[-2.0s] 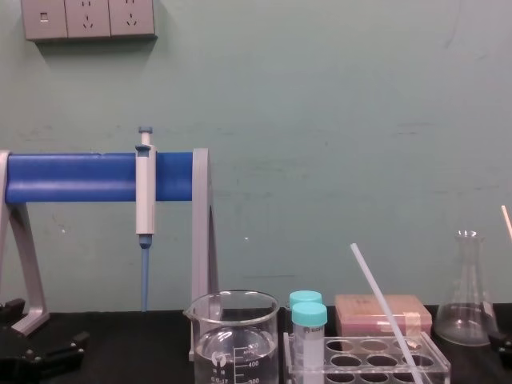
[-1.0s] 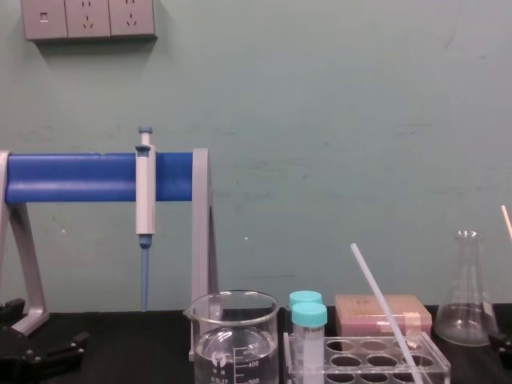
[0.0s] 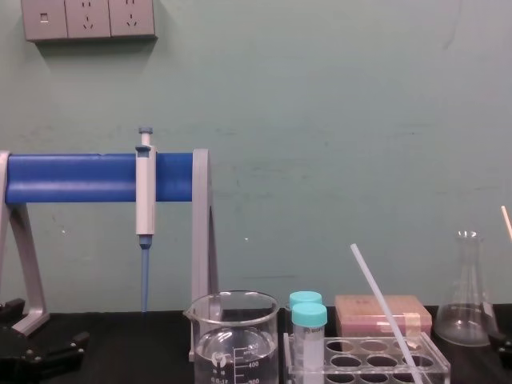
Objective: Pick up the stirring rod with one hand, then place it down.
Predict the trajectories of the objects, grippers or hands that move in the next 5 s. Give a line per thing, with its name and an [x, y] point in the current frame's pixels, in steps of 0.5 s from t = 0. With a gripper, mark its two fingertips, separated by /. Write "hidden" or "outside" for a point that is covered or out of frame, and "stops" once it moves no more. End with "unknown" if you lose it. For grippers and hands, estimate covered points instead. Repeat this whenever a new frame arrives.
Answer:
right black gripper: [490, 339]/[510, 304] [491, 337]/[510, 301] [486, 318]/[510, 281] [449, 271]/[501, 229] [416, 263]/[461, 231] [386, 259]/[423, 236] [364, 273]/[395, 257] [346, 285]/[373, 276] [348, 290]/[373, 282] [348, 290]/[373, 282] [352, 288]/[370, 284]

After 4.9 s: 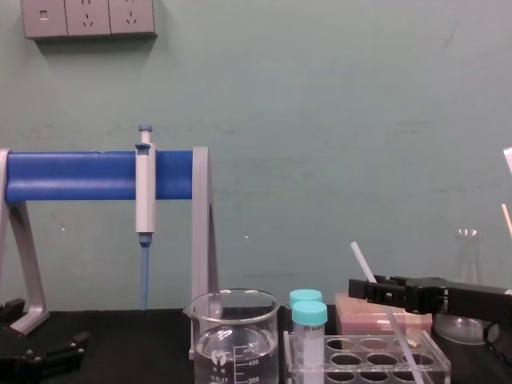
white stirring rod: [397, 335] [397, 335] [397, 319] [400, 293] [410, 233] [429, 221] [454, 241] [468, 253] stops
right black gripper: [350, 288]/[371, 283] [360, 287]/[365, 286] [363, 270]/[368, 268] [368, 245]/[374, 243] [384, 187]/[391, 184] [405, 174]/[412, 170] [428, 192]/[436, 188] [442, 203]/[450, 199] stops

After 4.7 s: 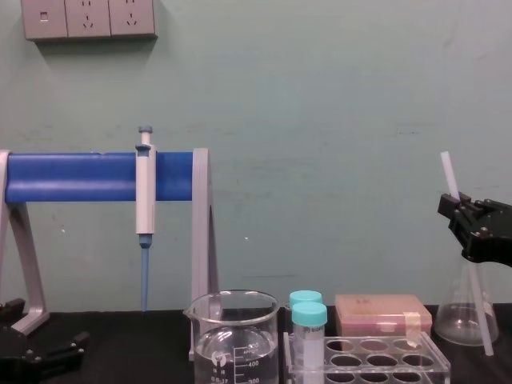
white stirring rod: [466, 254] [466, 254] [466, 254] [466, 254] [466, 254] [464, 253] [448, 248] [413, 245] [389, 258] [387, 274] [395, 290]
right black gripper: [441, 204]/[449, 200] [441, 204]/[449, 200] [441, 204]/[449, 200] [441, 204]/[449, 200] [441, 204]/[449, 200] [438, 204]/[446, 200] [422, 201]/[430, 197] [387, 200]/[394, 195] [363, 212]/[371, 208] [362, 227]/[370, 222] [370, 241]/[378, 236]

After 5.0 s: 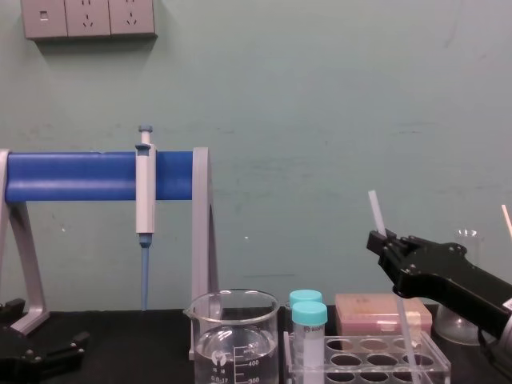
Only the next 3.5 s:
white stirring rod: [395, 290] [401, 299] [405, 309] [400, 320] [395, 331] stops
right black gripper: [370, 241]/[378, 236] [377, 248]/[385, 244] [382, 254]/[392, 250] [374, 254]/[398, 247] [366, 254]/[403, 245] [365, 250]/[415, 238] [379, 235]/[433, 226] [457, 262]/[497, 249]

